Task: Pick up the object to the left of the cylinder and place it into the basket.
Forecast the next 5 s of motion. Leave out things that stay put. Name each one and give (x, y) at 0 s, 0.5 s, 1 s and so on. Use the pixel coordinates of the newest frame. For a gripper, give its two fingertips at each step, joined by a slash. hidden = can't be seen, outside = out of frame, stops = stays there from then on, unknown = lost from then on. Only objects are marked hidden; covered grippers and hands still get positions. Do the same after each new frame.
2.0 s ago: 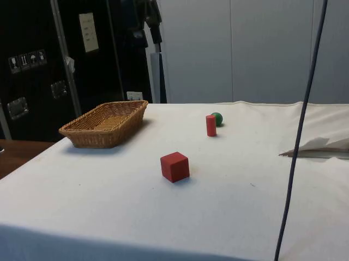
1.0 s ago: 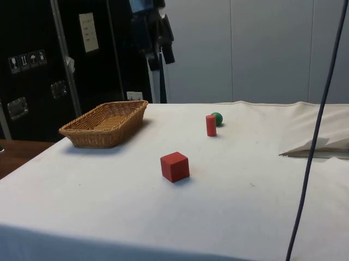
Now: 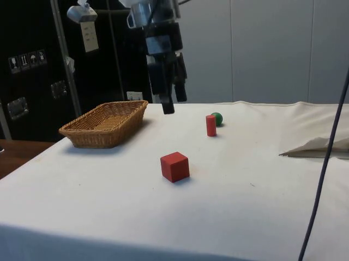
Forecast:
red cube: (175, 166) (175, 166) (175, 166) (175, 166) (175, 166) (177, 164) (182, 162) (180, 166) stops
gripper: (169, 113)/(182, 101) (164, 125)/(179, 112) (158, 138)/(175, 123) (153, 151)/(171, 135) (155, 162)/(176, 145) (160, 169)/(182, 150) (162, 169)/(186, 151) (159, 167)/(182, 150) (163, 166)/(187, 149) (166, 167)/(190, 150) (166, 176)/(190, 158)

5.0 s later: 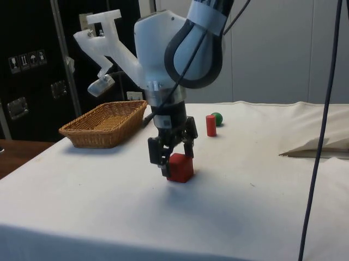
red cube: (179, 167) (181, 167) (174, 158) (163, 146) (149, 136) (137, 127) (128, 119) (119, 110) (115, 104) (114, 101) (112, 97)
gripper: (166, 176)/(190, 158) (172, 175)/(187, 160) (166, 165)/(180, 150) (154, 154)/(169, 138) (140, 144)/(156, 128) (128, 135)/(144, 120) (118, 126)/(135, 112) (109, 117)/(126, 105) (105, 111)/(122, 100) (104, 108)/(121, 96) (102, 104)/(120, 93)

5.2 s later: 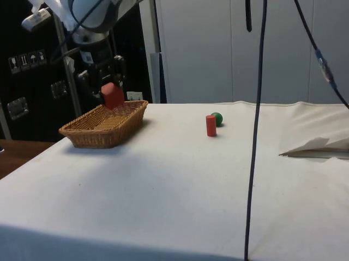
red cube: (112, 96) (115, 96) (118, 97) (119, 98) (118, 102) (116, 107) (115, 110) (115, 114) (114, 117) stops
gripper: (102, 103)/(120, 91) (105, 103)/(123, 92) (109, 103)/(126, 93) (110, 105)/(128, 94) (109, 108)/(126, 98) (107, 112)/(124, 102) (106, 114)/(125, 105) (104, 117)/(127, 107) (103, 119)/(129, 109) (106, 119)/(133, 110) (104, 109)/(134, 100)

